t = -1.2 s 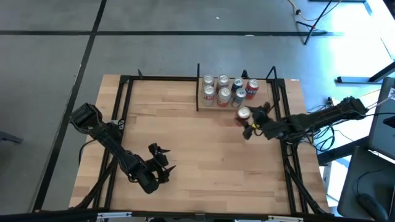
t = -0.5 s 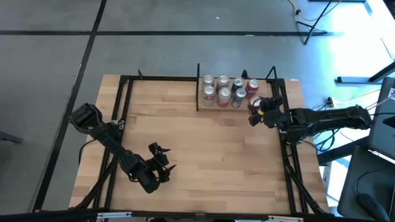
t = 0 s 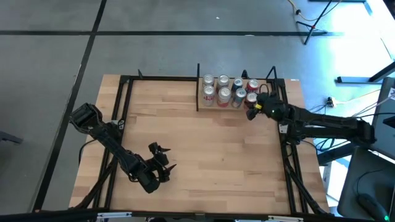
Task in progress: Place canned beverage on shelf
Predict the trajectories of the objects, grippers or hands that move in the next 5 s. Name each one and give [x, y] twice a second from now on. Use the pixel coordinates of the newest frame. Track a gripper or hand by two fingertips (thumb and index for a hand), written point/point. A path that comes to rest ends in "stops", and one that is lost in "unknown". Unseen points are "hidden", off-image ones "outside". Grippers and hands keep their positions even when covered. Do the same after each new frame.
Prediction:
robot's left gripper: [171, 150]/[176, 164] [171, 150]/[176, 164] [171, 150]/[176, 164] [176, 148]/[181, 161] [185, 146]/[185, 149] [172, 133]/[172, 133] [162, 127]/[162, 127] [160, 127]/[160, 127] stops
robot's right gripper: [246, 101]/[254, 94] [246, 96]/[254, 91] [246, 97]/[256, 89] [240, 105]/[246, 95] [230, 124]/[230, 120] [230, 130]/[230, 130] [240, 130]/[240, 130] [247, 127]/[247, 127] stops

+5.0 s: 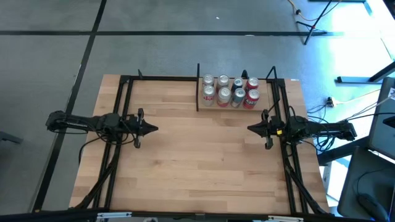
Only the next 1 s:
human hand: outside [383, 220]/[380, 208] [371, 216]/[371, 205]

